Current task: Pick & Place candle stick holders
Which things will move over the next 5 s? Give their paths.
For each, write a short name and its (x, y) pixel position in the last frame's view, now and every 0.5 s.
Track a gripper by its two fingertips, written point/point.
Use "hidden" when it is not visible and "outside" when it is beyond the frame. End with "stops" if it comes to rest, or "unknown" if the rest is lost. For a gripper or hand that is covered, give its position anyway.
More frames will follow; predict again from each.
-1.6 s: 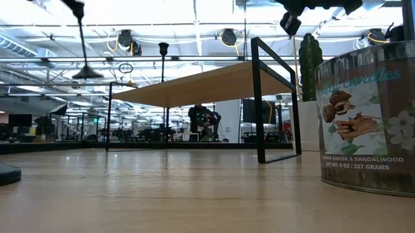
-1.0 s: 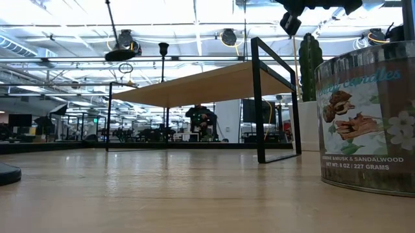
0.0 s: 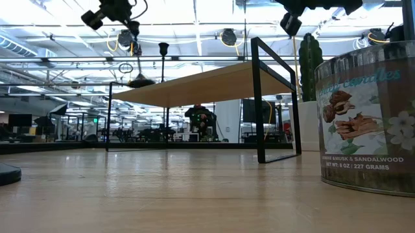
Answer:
robot's left gripper: (131, 30)/(131, 30) (130, 36)/(130, 36) (128, 37)/(128, 37) (129, 38)/(129, 37) (129, 37)/(130, 37) (132, 38)/(137, 34) (129, 35)/(134, 31) outside outside outside outside

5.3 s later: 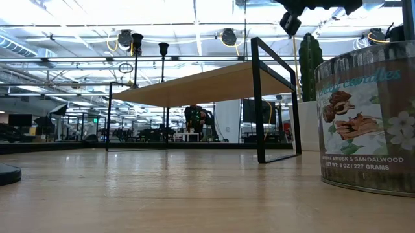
black candlestick holder: (8, 173) (8, 173) (8, 173) (8, 173) (8, 173) (8, 173) (8, 170) (5, 174) (31, 36) (100, 22) (169, 9)
robot's right gripper: outside outside (277, 23)/(276, 28) (293, 44)/(293, 48) (297, 55)/(297, 60) stops

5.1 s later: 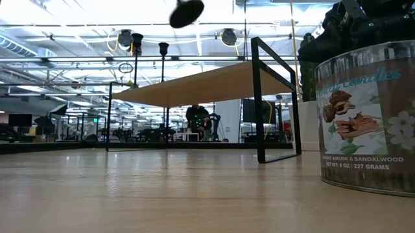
black candlestick holder: (183, 6) (176, 18) (173, 28) (172, 38) (173, 35) (175, 31) (176, 28) (178, 25) (198, 23) (212, 26) (218, 23)
robot's left gripper: outside outside (161, 14)/(162, 13) (160, 21)/(161, 20) (161, 15)/(162, 14) (161, 11)/(162, 10) (161, 7)/(162, 6) (163, 4)/(163, 3) (174, 1)/outside (191, 4)/(192, 3) (191, 2)/(192, 1)
robot's right gripper: (297, 55)/(297, 60) (297, 55)/(297, 60) (297, 55)/(297, 60) (297, 55)/(297, 60) (297, 55)/(297, 60) (277, 4)/(274, 10) (231, 4)/(229, 9) outside/(195, 5) outside/(186, 6) (188, 6)/(187, 16) (189, 10)/(188, 17)

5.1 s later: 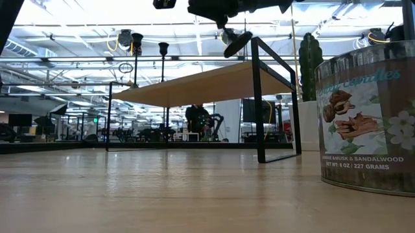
black candlestick holder: (219, 22) (217, 23) (215, 23) (213, 23) (213, 19) (211, 15) (212, 14) (213, 12) (212, 11) (212, 10) (208, 10)
robot's left gripper: outside (190, 1)/outside outside outside outside outside outside outside outside outside outside
robot's right gripper: (188, 11)/(188, 16) (189, 15)/(189, 16) (188, 14)/(188, 15) (188, 14)/(188, 15) (188, 6)/(188, 7) outside outside outside outside stops

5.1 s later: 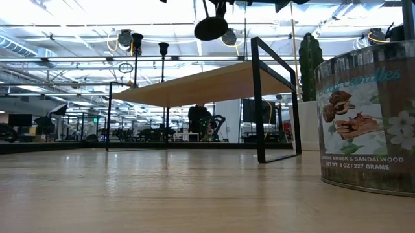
black candlestick holder: (207, 10) (190, 11) (177, 14) (177, 31) (171, 43) (167, 53) (165, 58) stops
robot's left gripper: outside outside outside (185, 17)/(190, 13) (177, 29)/(182, 25) (173, 38)/(179, 36) (171, 45)/(177, 43) (171, 45)/(177, 43) (167, 45)/(178, 43) (167, 31)/(178, 27) outside
robot's right gripper: outside outside/(187, 0) outside/(188, 6) (197, 2)/(197, 13) (203, 9)/(202, 21) stops

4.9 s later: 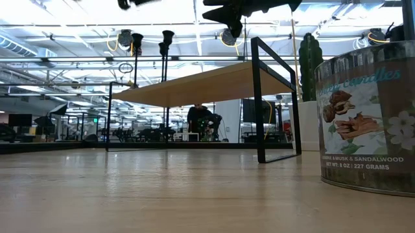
robot's left gripper: outside outside outside outside outside (150, 27)/(155, 2) (158, 49)/(160, 27) (157, 50)/(159, 29) stops
robot's right gripper: (203, 9)/(202, 20) (224, 7)/(222, 19) outside outside (406, 34)/(404, 36) (402, 38)/(402, 38) (413, 50)/(413, 50) outside outside outside outside

